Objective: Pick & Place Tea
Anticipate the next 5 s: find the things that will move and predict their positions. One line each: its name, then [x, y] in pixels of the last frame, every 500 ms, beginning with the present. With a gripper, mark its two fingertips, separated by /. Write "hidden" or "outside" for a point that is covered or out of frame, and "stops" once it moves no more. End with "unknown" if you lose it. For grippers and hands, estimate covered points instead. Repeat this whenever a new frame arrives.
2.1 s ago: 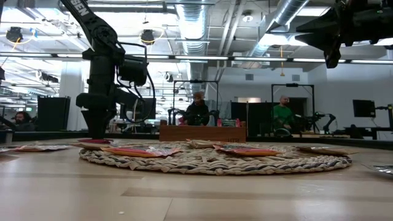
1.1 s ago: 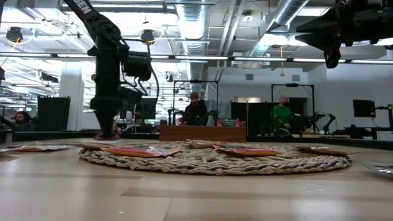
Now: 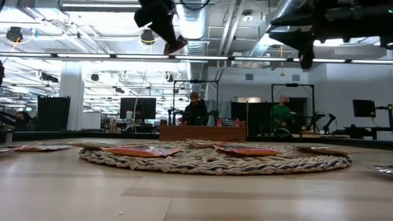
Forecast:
pink tea packet: [176, 46] [183, 33] [183, 33] [185, 32] [186, 32] [188, 31] [188, 31] [188, 31] [187, 31] [198, 56] [206, 72]
robot's left gripper: [177, 45]/[177, 46] [183, 33]/[183, 33] [184, 32]/[184, 33] [184, 33]/[184, 33] [185, 32]/[185, 33] [189, 30]/[189, 30] [190, 29]/[190, 29] [190, 29]/[190, 29] [190, 28]/[190, 30] [165, 37]/[167, 43] [134, 55]/[137, 60]
robot's right gripper: [269, 24]/[267, 36] [222, 15]/[224, 29] [194, 14]/[195, 28] [193, 22]/[195, 34] [192, 19]/[194, 32] [192, 19]/[193, 31] [193, 25]/[193, 25] [193, 25]/[193, 25] [193, 25]/[193, 25] [202, 53]/[202, 53] [205, 58]/[205, 58]

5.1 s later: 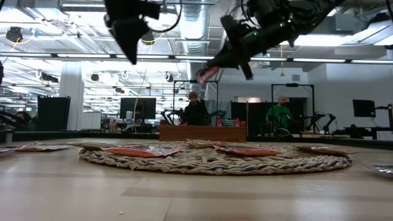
pink tea packet: [208, 74] [222, 93] [226, 106] [224, 114] [224, 116] [226, 120] [228, 124] [226, 122] [226, 123] stops
robot's left gripper: [128, 60]/[131, 66] [105, 91]/[109, 92] [120, 84]/[124, 82] [119, 85]/[122, 83] [121, 84]/[124, 82] [123, 83]/[127, 81] [123, 83]/[127, 81] [124, 83]/[128, 80] stops
robot's right gripper: [209, 66]/[209, 66] [224, 87]/[224, 87] [228, 91]/[228, 91] [220, 100]/[220, 100] [223, 103]/[223, 103] [221, 112]/[221, 112] [223, 113]/[223, 113] [222, 110]/[222, 110] [221, 110]/[224, 111] [229, 102]/[233, 102] [225, 113]/[226, 113]

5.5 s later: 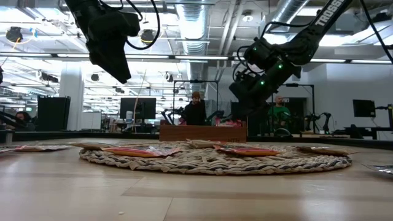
robot's right gripper: [232, 120]/[232, 120] [228, 117]/[228, 117] [228, 114]/[228, 114] [233, 84]/[233, 84] [282, 40]/[282, 40] [312, 44]/[312, 44] [369, 74]/[369, 74] outside outside outside outside

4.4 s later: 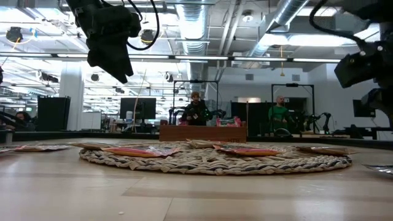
robot's right gripper: outside outside outside/[390, 151] outside outside outside outside/[384, 153] outside/[383, 144] outside/[387, 160] outside outside

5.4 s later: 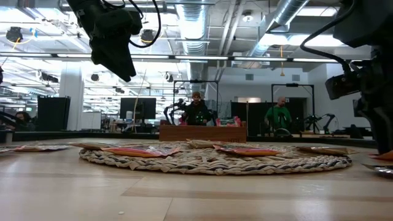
orange tea packet: [387, 157] [387, 158] [386, 155] [385, 154] [384, 153] [376, 142] [352, 114] [291, 70] [242, 52] [216, 57] [208, 63]
robot's left gripper: [130, 80]/[135, 75] [136, 77]/[140, 71] [136, 77]/[140, 71] [136, 77]/[141, 71] [141, 74]/[145, 68] [143, 72]/[148, 65] [149, 67]/[154, 58] [176, 35]/[181, 18] [182, 23]/[188, 6] [181, 33]/[188, 17] [174, 49]/[181, 36]
robot's right gripper: outside outside outside/[390, 165] outside [389, 163]/[389, 163] [377, 143]/[377, 143] [353, 109]/[353, 109] [286, 60]/[286, 60] [239, 42]/[239, 42] [215, 55]/[215, 55] [210, 49]/[210, 49]

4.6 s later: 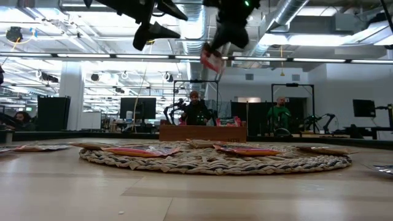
orange tea packet: [212, 59] [208, 64] [200, 100] [205, 116] [205, 118] [203, 122] [201, 125] [204, 126] [204, 128] stops
robot's left gripper: [181, 35]/[187, 20] [171, 54]/[178, 43] [134, 87]/[143, 82] [130, 88]/[140, 85] [137, 85]/[146, 81] [137, 85]/[147, 81] [137, 85]/[147, 81] [138, 85]/[147, 81] [138, 85]/[147, 80] [135, 87]/[144, 83] [133, 88]/[142, 83]
robot's right gripper: [211, 49]/[211, 49] [209, 56]/[209, 56] [200, 93]/[200, 93] [203, 108]/[203, 108] [203, 108]/[203, 108] [202, 114]/[202, 114] [201, 113]/[201, 113] [202, 114]/[202, 114] [203, 115]/[203, 111] [218, 91]/[218, 87] [207, 92]/[207, 93]

